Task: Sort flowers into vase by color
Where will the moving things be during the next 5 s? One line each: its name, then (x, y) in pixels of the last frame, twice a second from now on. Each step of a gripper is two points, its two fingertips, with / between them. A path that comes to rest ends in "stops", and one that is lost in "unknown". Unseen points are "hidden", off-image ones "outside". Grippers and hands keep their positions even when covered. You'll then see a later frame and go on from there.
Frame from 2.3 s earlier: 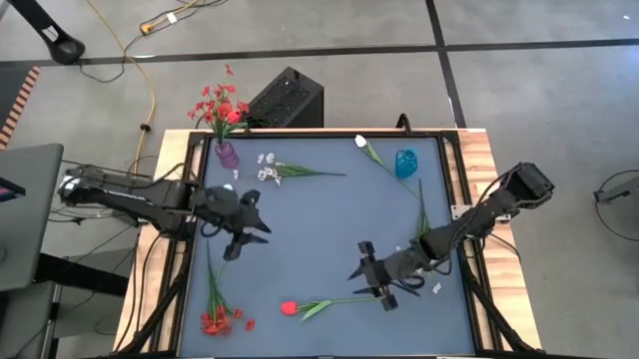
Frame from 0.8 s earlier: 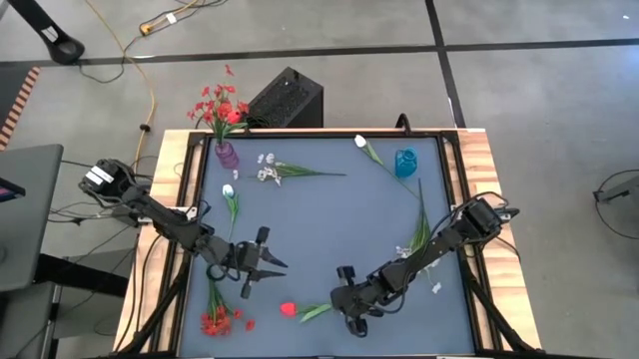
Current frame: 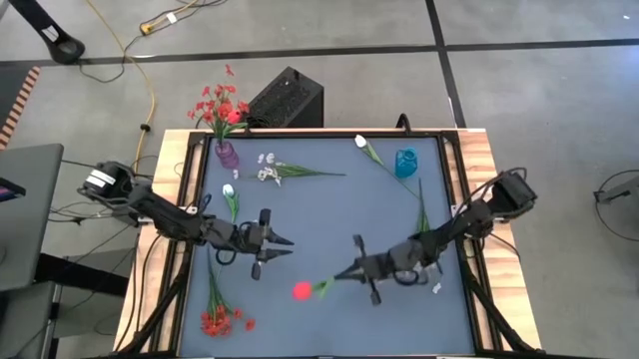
red tulip: (318, 286) (299, 241) (298, 236) (297, 228) (293, 213) (265, 191) (206, 145) (205, 133) (199, 128) stops
robot's left gripper: (294, 246)/(293, 252) (309, 234)/(309, 240) (314, 232)/(315, 248) (312, 227)/(313, 245) (314, 229)/(314, 230) (273, 185)/(273, 185) (208, 147)/(208, 147) (208, 131)/(208, 131) (201, 125)/(201, 125) stops
robot's right gripper: (335, 276)/(335, 276) (316, 242)/(316, 242) (315, 239)/(315, 239) (315, 234)/(315, 234) (315, 239)/(315, 232) (315, 248)/(314, 233) (315, 246)/(314, 231) stops

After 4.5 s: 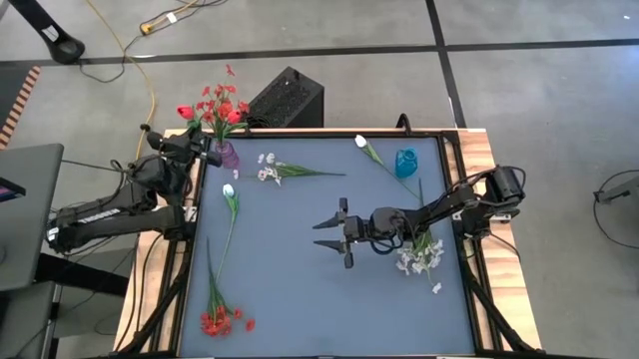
red tulip: (198, 125) (200, 123) (210, 124) (218, 126) (221, 129) stops
red flower bunch: (219, 305) (219, 305) (219, 305) (219, 305) (219, 305) (219, 305) (219, 305) (219, 305) (219, 305) (225, 301) (252, 274)
robot's left gripper: (200, 123)/(200, 123) (199, 123)/(199, 123) (211, 125)/(211, 125) (216, 129)/(218, 130) (211, 139)/(222, 145) (234, 175)/(240, 183) (237, 228)/(239, 238) (224, 265)/(220, 278) (215, 273)/(207, 284) (210, 273)/(208, 276) (250, 262)/(250, 262)
robot's right gripper: (314, 241)/(313, 228) (314, 242)/(313, 228) (315, 247)/(314, 233) (315, 247)/(314, 234) (315, 247)/(314, 233) (315, 249)/(314, 235) (317, 258)/(315, 243) (317, 258)/(316, 244) (318, 259)/(316, 245) stops

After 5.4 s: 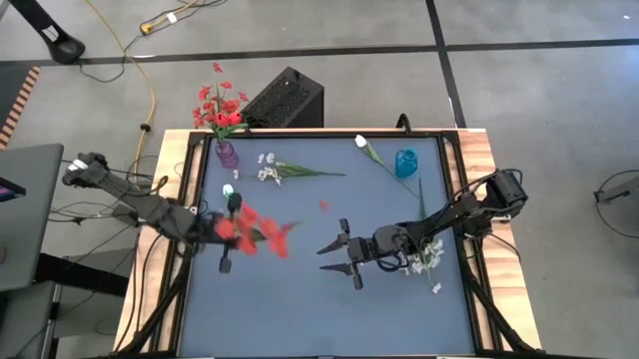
red flower bunch: (252, 231) (246, 215) (243, 193) (198, 143) (182, 127) (185, 122) (189, 119) (195, 118) (204, 119) (209, 120) (205, 124)
robot's left gripper: (267, 237)/(267, 237) (269, 243)/(269, 243) (266, 200)/(266, 200) (230, 151)/(230, 151) (203, 139)/(203, 139) (199, 132)/(199, 132) (205, 127)/(205, 127) (209, 127)/(209, 127) (213, 132)/(213, 132) (219, 139)/(219, 139) (216, 138)/(221, 139)
robot's right gripper: (320, 268)/(318, 254) (310, 247)/(308, 232) (306, 248)/(303, 233) (307, 251)/(304, 237) stops

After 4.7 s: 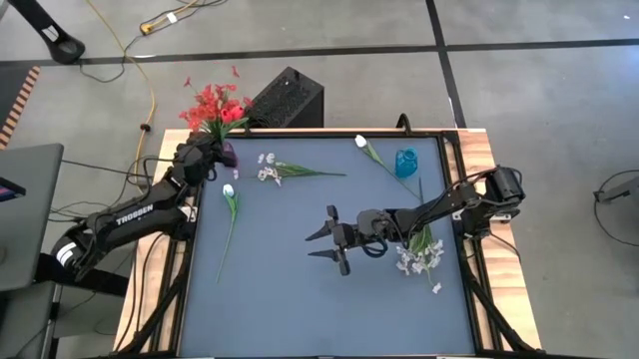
white flower bunch: (420, 244) (420, 244) (420, 244) (420, 244) (420, 244) (420, 244) (420, 244) (421, 244) (420, 245) (412, 253) (388, 271)
robot's left gripper: (219, 139)/(220, 139) (214, 141)/(220, 142) (221, 151)/(227, 154) (231, 171)/(236, 174) (255, 186)/(257, 190) (267, 211)/(268, 217) (282, 229)/(281, 237) stops
robot's right gripper: (309, 254)/(306, 240) (309, 254)/(306, 240) (309, 254)/(306, 240) (309, 255)/(307, 242) (310, 255)/(308, 242) (339, 252)/(339, 240) (387, 233)/(383, 221) (426, 216)/(415, 212) (429, 215)/(418, 212) (421, 224)/(419, 224) (398, 262)/(397, 261)

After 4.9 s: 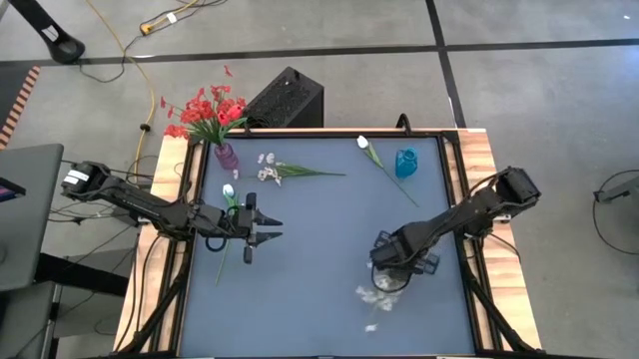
white flower bunch: (387, 280) (394, 211) (440, 117) (439, 120) (437, 123) (435, 126) (408, 131) (406, 143) stops
robot's right gripper: (404, 258)/(403, 258) (389, 211)/(388, 210) (420, 138)/(420, 137) (418, 138)/(419, 137) (414, 142)/(415, 142) (414, 147)/(418, 144) (416, 160)/(427, 153) (414, 183)/(423, 175) (415, 200)/(427, 194) (408, 205)/(420, 200) (406, 207)/(413, 204)

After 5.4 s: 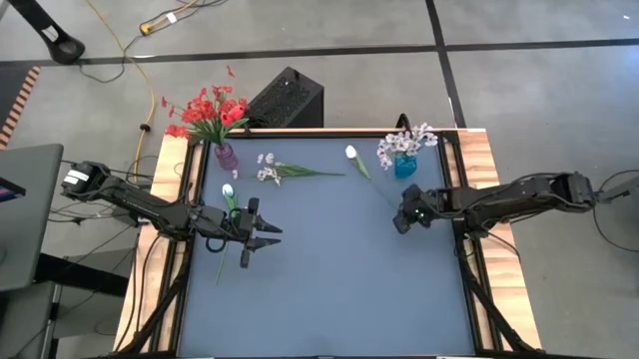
white tulip: (368, 177) (326, 186) (306, 205) (292, 220) (284, 230) (291, 235) (309, 244) (316, 253) (319, 244) (343, 220) (397, 181)
robot's left gripper: (282, 232)/(281, 240) (282, 232)/(281, 240) (292, 236)/(291, 244) (317, 245)/(316, 254) (316, 248)/(316, 254) (317, 253)/(317, 253) (324, 258)/(324, 258) (324, 256)/(324, 256) (324, 249)/(324, 250) (307, 222)/(309, 232) (285, 204)/(288, 214)
robot's right gripper: (400, 213)/(400, 213) (375, 221)/(375, 221) (357, 242)/(357, 242) (335, 265)/(335, 265) (331, 265)/(331, 265) (331, 267)/(331, 262) (322, 265)/(321, 250) (317, 263)/(316, 249) (315, 248)/(315, 247) (338, 231)/(338, 230) (392, 189)/(392, 189)

